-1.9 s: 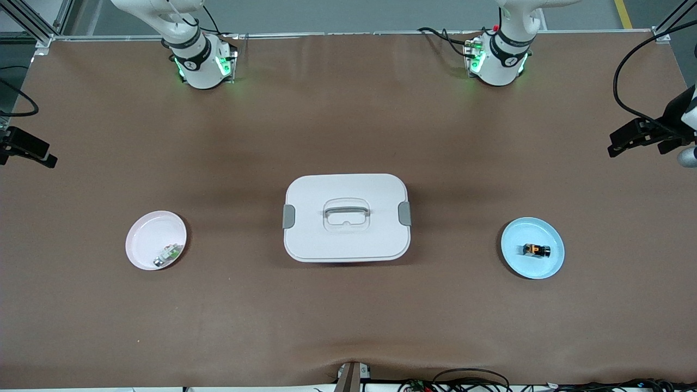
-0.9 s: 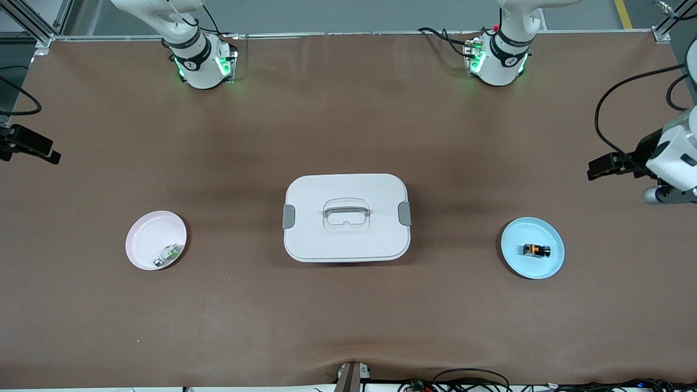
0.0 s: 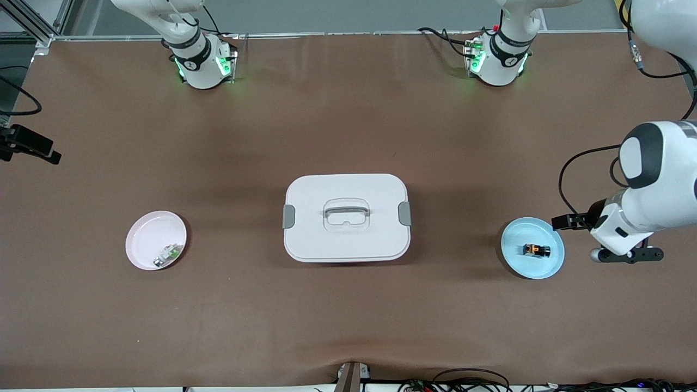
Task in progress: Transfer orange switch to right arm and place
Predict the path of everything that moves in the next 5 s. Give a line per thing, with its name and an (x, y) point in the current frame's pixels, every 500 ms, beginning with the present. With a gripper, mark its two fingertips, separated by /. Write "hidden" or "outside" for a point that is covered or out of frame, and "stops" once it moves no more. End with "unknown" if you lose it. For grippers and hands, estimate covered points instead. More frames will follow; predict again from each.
robot's left gripper: (555, 228)/(590, 226) (540, 242)/(573, 240) (536, 247)/(569, 247) (531, 254)/(563, 255) (527, 253)/(558, 254) (523, 251)/(554, 252) (520, 251)/(551, 253) (520, 251)/(550, 253) (524, 252)/(547, 254) (525, 253)/(548, 253) (532, 246)/(554, 239)

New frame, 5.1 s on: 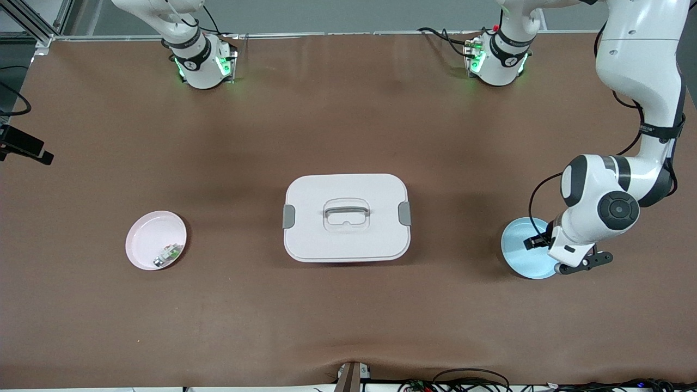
orange and black switch: (538, 244) (542, 246) (512, 242) (476, 235) (410, 212) (344, 189) (299, 171) (275, 159) (271, 157) stops
robot's left gripper: (531, 245)/(553, 239) (539, 249)/(559, 234) (515, 250)/(529, 229) (473, 245)/(481, 219) (395, 215)/(400, 187) (341, 197)/(340, 168) (298, 180)/(297, 155) (279, 172)/(277, 149) (271, 164)/(270, 142) (271, 160)/(273, 137) (272, 159)/(274, 137)
robot's right gripper: (7, 157)/(49, 160) (7, 157)/(50, 160) (7, 157)/(50, 160) (7, 157)/(50, 160) (10, 157)/(52, 160) (29, 163)/(62, 162) (48, 173)/(77, 171) (105, 185)/(125, 176) (156, 184)/(170, 170) (198, 179)/(209, 166) (217, 169)/(225, 158)

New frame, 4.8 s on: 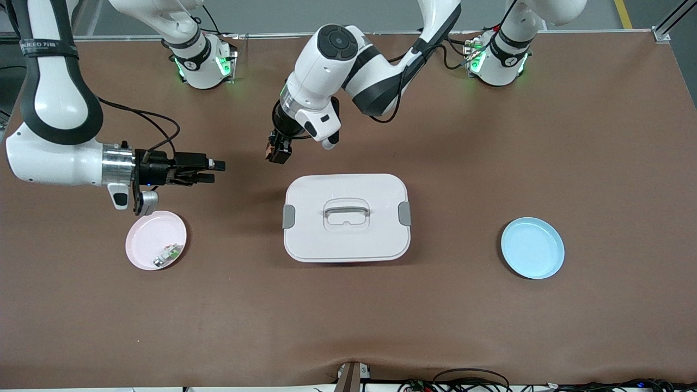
orange and black switch: (271, 151) (271, 151) (271, 152) (271, 152) (271, 152) (271, 153) (271, 153) (271, 154) (271, 154) (269, 156) (252, 164)
robot's left gripper: (272, 159)/(274, 137) (272, 159)/(274, 136) (272, 160)/(274, 137) (272, 160)/(274, 137) (273, 160)/(275, 138) (273, 160)/(275, 137) (274, 161)/(276, 138) (275, 162)/(277, 139) (275, 162)/(277, 138) (272, 160)/(275, 129) (298, 169)/(299, 137)
robot's right gripper: (215, 177)/(225, 166) (214, 163)/(222, 150) (236, 155)/(246, 140) (254, 157)/(267, 143) (263, 157)/(277, 144) (264, 160)/(279, 147) (269, 158)/(281, 147) (276, 155)/(282, 149) (276, 155)/(282, 149) (276, 157)/(283, 151) (252, 167)/(261, 160)

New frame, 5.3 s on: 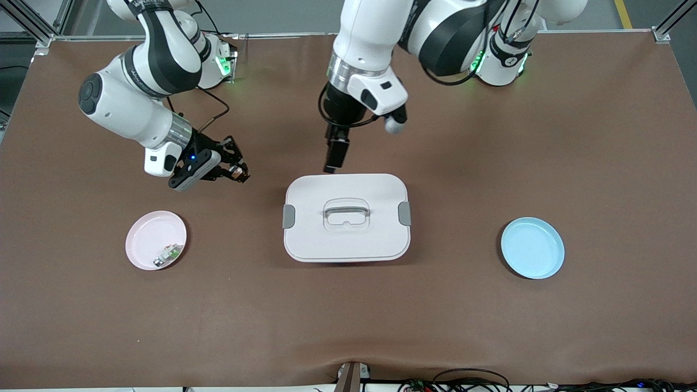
orange and black switch: (236, 171) (202, 191) (179, 207) (156, 224) (146, 233) (147, 234) (151, 234) stops
robot's left gripper: (329, 171)/(330, 140) (414, 185)/(408, 150) (503, 185)/(492, 147) (564, 194)/(559, 154) (584, 187)/(596, 150) (611, 171)/(638, 142) (648, 148)/(683, 125) (641, 146)/(677, 126) (630, 157)/(665, 139) (623, 160)/(665, 153) (601, 157)/(645, 153)
robot's right gripper: (234, 176)/(245, 168) (199, 195)/(208, 184) (162, 216)/(170, 203) (149, 231)/(154, 218) (143, 240)/(148, 228) (143, 241)/(149, 229) (147, 242)/(152, 230) (149, 242)/(154, 230) (151, 241)/(156, 229) (152, 241)/(156, 229) (145, 248)/(156, 222)

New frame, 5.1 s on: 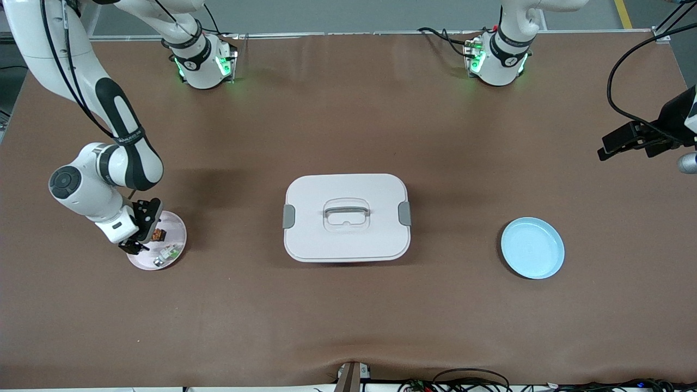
robot's right gripper: (145, 248)/(156, 222) (142, 248)/(152, 220) (137, 244)/(149, 215) (122, 241)/(140, 212) (105, 232)/(128, 203) (83, 217)/(115, 196) (62, 200)/(99, 184) (5, 186)/(48, 174) outside/(24, 175) outside/(42, 153) (3, 147)/(49, 146)

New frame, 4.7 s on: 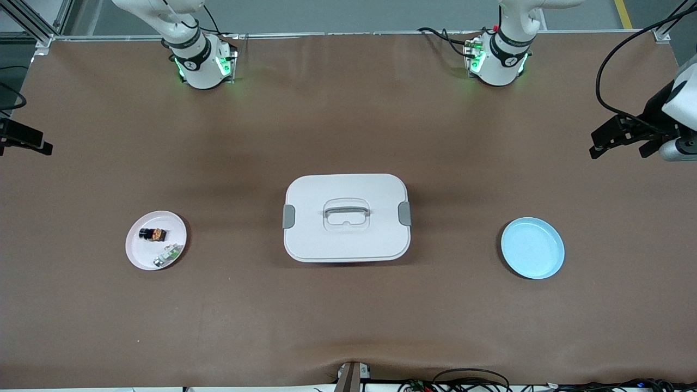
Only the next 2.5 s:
robot's right gripper: (5, 151)/(49, 150) outside/(45, 138) outside/(43, 130) outside/(40, 131) stops

